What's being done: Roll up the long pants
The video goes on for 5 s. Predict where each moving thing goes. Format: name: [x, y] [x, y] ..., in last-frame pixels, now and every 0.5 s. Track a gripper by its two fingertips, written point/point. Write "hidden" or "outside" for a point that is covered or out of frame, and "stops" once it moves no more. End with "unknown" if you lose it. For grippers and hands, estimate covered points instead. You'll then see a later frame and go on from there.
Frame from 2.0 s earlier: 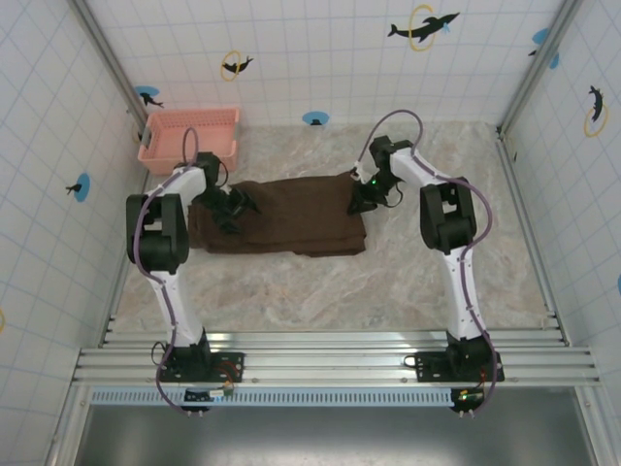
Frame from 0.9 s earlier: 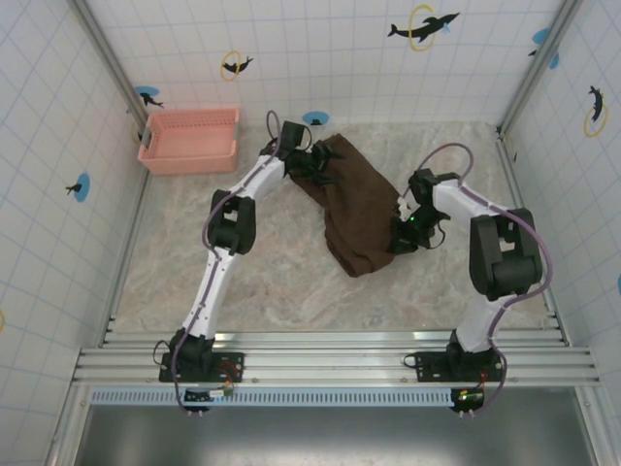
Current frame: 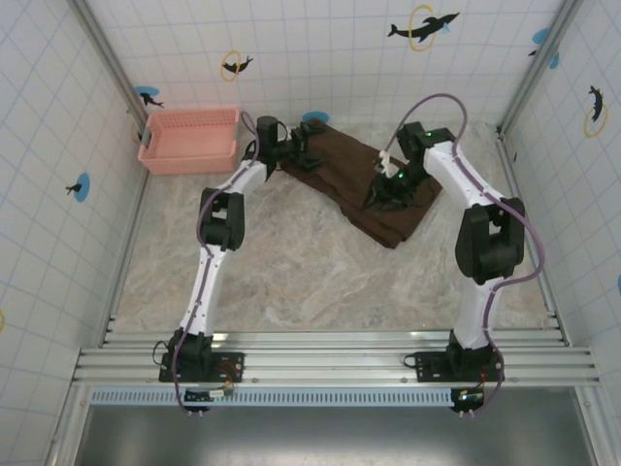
brown long pants: [364, 180] [358, 181] [352, 182] [339, 189] [325, 196] stops
robot's left gripper: [324, 159]/[327, 132] [311, 147]/[320, 122] [274, 219]/[304, 214] [272, 238]/[303, 238] [279, 236]/[306, 237] [264, 210]/[291, 212] [260, 198]/[288, 203] [255, 203]/[283, 207] [256, 206]/[283, 211] stops
robot's right gripper: [362, 210]/[375, 213] [388, 208]/[410, 203] [379, 232]/[400, 224] [335, 252]/[358, 250] [304, 221]/[326, 226] [353, 255]/[367, 237] [351, 255]/[357, 230] [353, 261]/[358, 237] [353, 255]/[358, 233] [346, 252]/[350, 245] [343, 270]/[349, 260]

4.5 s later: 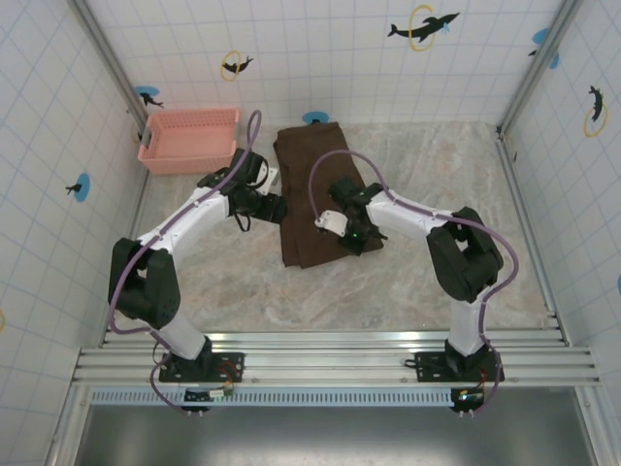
brown long pants: [323, 197] [323, 197] [323, 197] [322, 198] [318, 202] [314, 205] [311, 205] stops
robot's left gripper: [258, 207]/[285, 213] [257, 206]/[286, 214] [258, 209]/[288, 216] [257, 210]/[286, 217] [257, 206]/[286, 213] [257, 208]/[284, 221] [256, 226]/[281, 243] [249, 226]/[276, 243] [252, 214]/[279, 231] stops
robot's right gripper: [347, 252]/[350, 245] [342, 270]/[349, 260] [350, 262]/[355, 248] [347, 259]/[351, 247] [340, 253]/[340, 251] [326, 258]/[327, 258] [308, 250]/[310, 251] [308, 242]/[310, 243] [308, 238]/[311, 240] [323, 203]/[332, 204] [300, 239]/[309, 241]

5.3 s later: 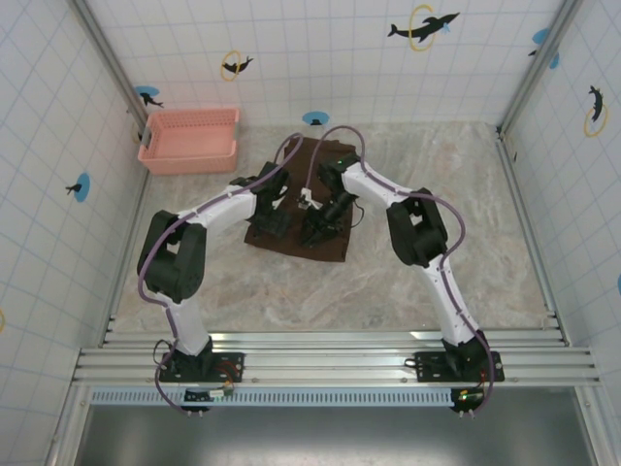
robot's left gripper: [249, 215]/[278, 229] [249, 217]/[278, 229] [246, 217]/[275, 228] [247, 218]/[276, 229] [247, 218]/[276, 229] [247, 221]/[275, 232] [246, 220]/[274, 230] [235, 193]/[264, 205] [236, 201]/[265, 213] [255, 206]/[282, 217] [269, 213]/[296, 221]
robot's right gripper: [301, 244]/[309, 246] [324, 227]/[331, 229] [333, 236]/[345, 212] [330, 250]/[340, 218] [328, 270]/[334, 238] [318, 253]/[323, 233] [320, 244]/[320, 241] [309, 259]/[310, 257] [311, 233]/[313, 234] [312, 223]/[313, 224] [318, 214]/[322, 216]

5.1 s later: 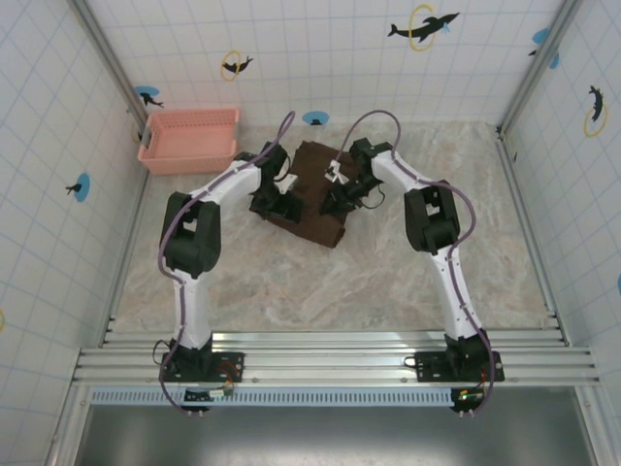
robot's left gripper: [270, 214]/[297, 222] [272, 215]/[300, 220] [273, 217]/[300, 222] [273, 217]/[300, 221] [272, 221]/[299, 225] [269, 217]/[296, 221] [253, 205]/[281, 208] [247, 195]/[275, 197] [255, 204]/[282, 204] [259, 200]/[285, 200] [261, 207]/[287, 205]
robot's right gripper: [321, 212]/[326, 214] [326, 214]/[347, 198] [326, 245]/[338, 213] [311, 257]/[319, 224] [316, 248]/[325, 217] [315, 230]/[317, 224] [313, 233]/[316, 228] [319, 249]/[328, 238] [315, 208]/[332, 175] [304, 253]/[312, 220] [305, 251]/[313, 220]

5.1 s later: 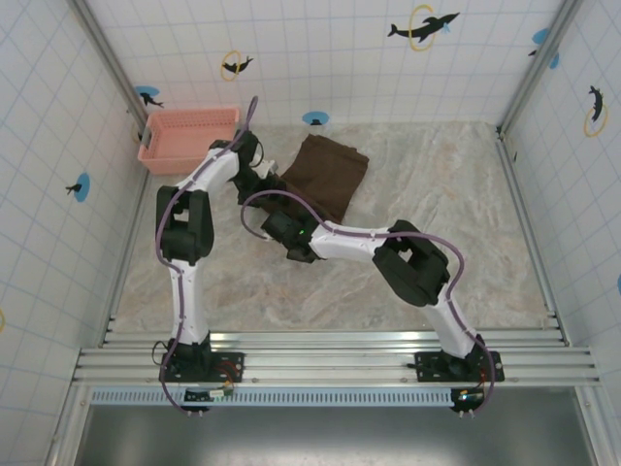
brown long pants: [316, 186] [317, 180] [312, 196] [309, 209] [310, 208] [311, 207] [314, 208] [317, 209] [319, 210] stops
robot's left gripper: [261, 206]/[287, 205] [261, 205]/[287, 202] [263, 207]/[288, 203] [250, 185]/[276, 181] [241, 208]/[269, 205] [241, 236]/[270, 233] [263, 226]/[287, 213] [269, 238]/[295, 224] [271, 243]/[296, 228] [287, 229]/[289, 228] [286, 220]/[289, 218]
robot's right gripper: [305, 245]/[313, 214] [311, 223]/[315, 212] [313, 226]/[317, 219] [305, 247]/[309, 245] [307, 238]/[310, 240] [303, 231]/[306, 233] [304, 233]/[306, 235] [304, 231]/[306, 233] [305, 232]/[307, 234] [305, 232]/[308, 235] [326, 214]/[348, 203]

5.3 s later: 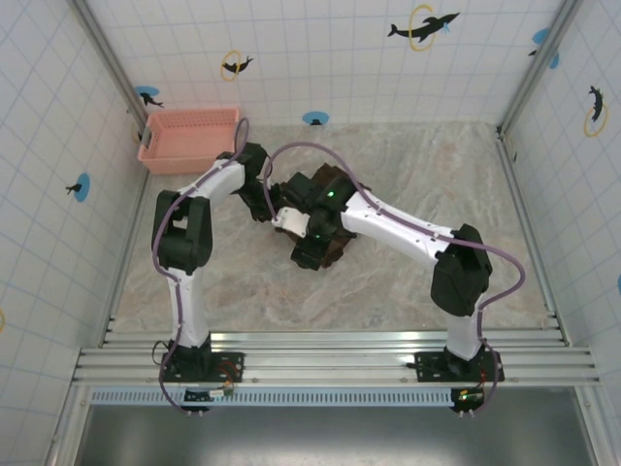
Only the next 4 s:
brown long pants: [321, 215] [322, 215] [322, 215] [323, 213] [325, 208] [329, 203] [334, 199] [340, 195] [329, 200]
robot's left gripper: [286, 221]/[289, 219] [286, 223]/[289, 221] [286, 225]/[289, 223] [277, 223]/[296, 207] [265, 208]/[288, 190] [281, 195]/[303, 176] [298, 193]/[323, 176] [308, 192]/[328, 179] [303, 190]/[308, 188]
robot's right gripper: [304, 263]/[318, 232] [306, 260]/[319, 229] [308, 253]/[311, 245] [304, 239]/[307, 236] [307, 224]/[309, 225] [319, 203]/[321, 206] [322, 201]/[323, 204] [322, 200]/[322, 203] [322, 193]/[328, 207]

